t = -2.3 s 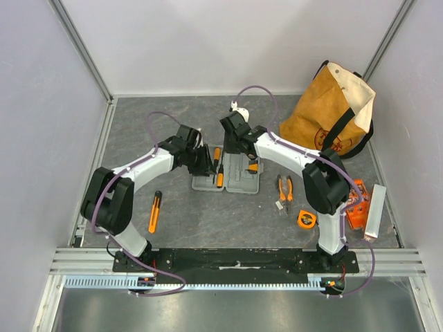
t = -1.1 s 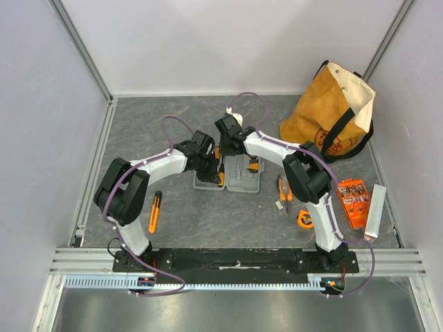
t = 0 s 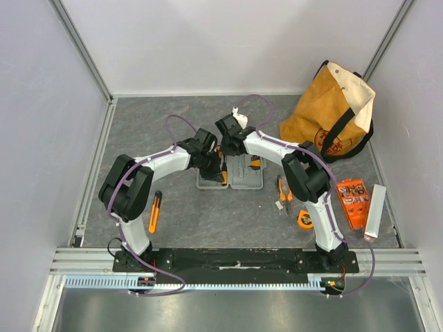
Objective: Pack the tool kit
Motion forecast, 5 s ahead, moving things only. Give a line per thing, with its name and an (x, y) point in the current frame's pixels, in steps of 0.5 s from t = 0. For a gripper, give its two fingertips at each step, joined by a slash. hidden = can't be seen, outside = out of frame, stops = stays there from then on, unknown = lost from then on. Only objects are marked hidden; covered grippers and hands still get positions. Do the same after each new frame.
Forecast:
orange-handled pliers: (285, 192) (285, 192) (285, 192) (285, 192) (286, 189) (288, 172) (263, 159) (217, 156) (209, 162) stops
robot's left gripper: (223, 181)/(223, 181) (220, 179)/(222, 178) (205, 154)/(221, 151) (194, 148)/(212, 145) (196, 149)/(211, 146) (194, 151)/(208, 147) (183, 160)/(197, 152) (174, 155)/(187, 145) (184, 157)/(194, 149) (186, 159)/(195, 151) (186, 160)/(195, 152)
robot's right gripper: (226, 153)/(226, 153) (228, 150)/(228, 150) (255, 132)/(264, 135) (291, 174)/(299, 177) (287, 188)/(294, 190) (295, 187)/(295, 187) (284, 143)/(284, 143) (221, 151)/(221, 151) (216, 155)/(216, 155) stops

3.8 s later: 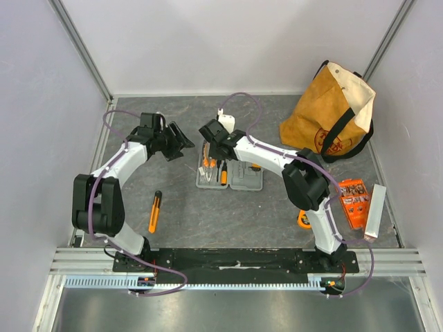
robot's left gripper: (183, 154)/(193, 145) (186, 159)/(195, 151) (186, 159)/(195, 152) (190, 163)/(200, 156) (195, 159)/(202, 154) (198, 156)/(203, 153) (205, 154)/(206, 154) (207, 154)/(207, 154) stops

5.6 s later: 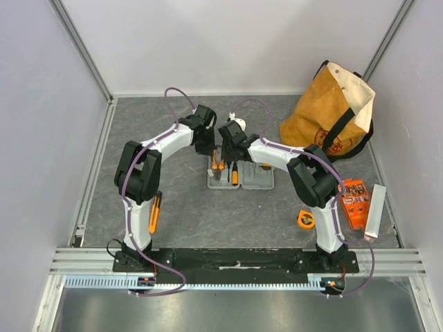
robot's left gripper: (213, 159)/(213, 159) (213, 160)/(213, 160) (214, 159)/(214, 159) (215, 161)/(218, 161) (208, 156)/(213, 155) (196, 160)/(199, 159) (196, 160)/(198, 159) (188, 159)/(205, 153) (189, 155)/(200, 151) (195, 157)/(204, 154) (196, 157)/(205, 154)
robot's right gripper: (222, 158)/(225, 158) (223, 158)/(225, 159) (223, 158)/(225, 158) (224, 159)/(229, 160) (220, 153)/(223, 153) (216, 168)/(217, 167) (215, 167)/(217, 167) (212, 164)/(220, 161) (218, 166)/(218, 166) (217, 166)/(217, 166) (217, 169)/(217, 169)

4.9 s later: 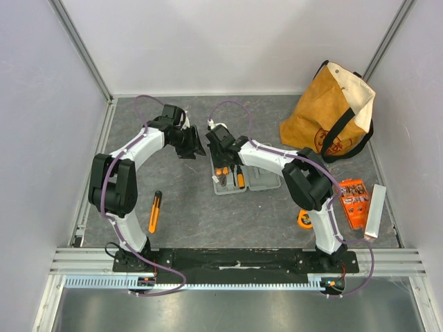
orange utility knife: (155, 212) (155, 212) (155, 212) (155, 212) (163, 210) (172, 203) (174, 201) (174, 201) (178, 197) (181, 193) (219, 160)
robot's left gripper: (196, 157)/(205, 154) (196, 157)/(205, 154) (178, 158)/(192, 153) (153, 197)/(171, 192) (157, 202)/(166, 199) (164, 192)/(178, 186) (127, 155)/(144, 142) (127, 171)/(142, 155) (131, 173)/(144, 157) (136, 170)/(148, 155) (150, 159)/(160, 146)
robot's right gripper: (218, 169)/(218, 169) (212, 166)/(215, 166) (207, 157)/(223, 155) (216, 155)/(233, 153) (220, 158)/(236, 157) (214, 167)/(230, 163) (181, 201)/(196, 188) (167, 205)/(178, 195) (174, 198)/(183, 192) (178, 196)/(182, 193) (218, 154)/(223, 153)

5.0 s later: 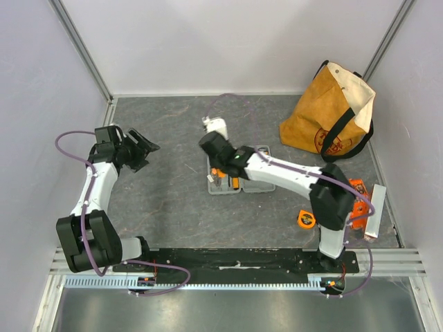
orange utility knife: (217, 160) (237, 165) (241, 167) (245, 168) stops
robot's left gripper: (148, 161)/(158, 147) (183, 155)/(192, 148) (192, 154)/(201, 148) (191, 155)/(200, 148) (189, 155)/(198, 149) (187, 156)/(200, 148) (190, 150)/(202, 144) (197, 148)/(206, 143) (210, 154)/(218, 150) (230, 154)/(235, 152) (235, 144)/(240, 142)
robot's right gripper: (213, 158)/(218, 156) (236, 163)/(241, 162) (244, 165)/(249, 165) (245, 168)/(249, 168) (243, 168)/(251, 168) (242, 166)/(251, 165) (245, 163)/(248, 163) (247, 169)/(247, 169) (247, 169)/(247, 169) (247, 168)/(247, 168) (248, 169)/(255, 169)

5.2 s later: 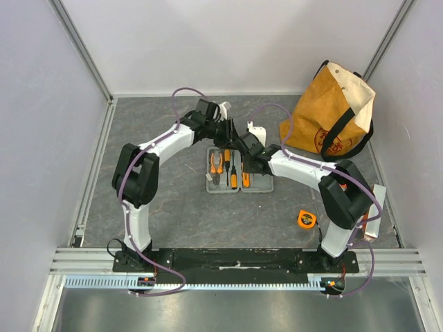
robot's left gripper: (240, 148)/(244, 147) (248, 157)/(248, 157) (245, 163)/(245, 163) (243, 164)/(243, 164) (243, 164)/(243, 164) (243, 163)/(243, 163) (243, 163)/(243, 163) (242, 163)/(242, 163) (242, 162)/(242, 162) (239, 141)/(243, 141) (198, 153)/(213, 149)
robot's right gripper: (248, 167)/(253, 167) (247, 177)/(249, 177) (245, 177)/(247, 177) (242, 177)/(243, 177) (239, 177)/(241, 177) (233, 173)/(239, 173) (238, 178)/(238, 178) (238, 179)/(238, 179) (238, 177)/(238, 177) (244, 163)/(247, 163) (280, 174)/(301, 182)

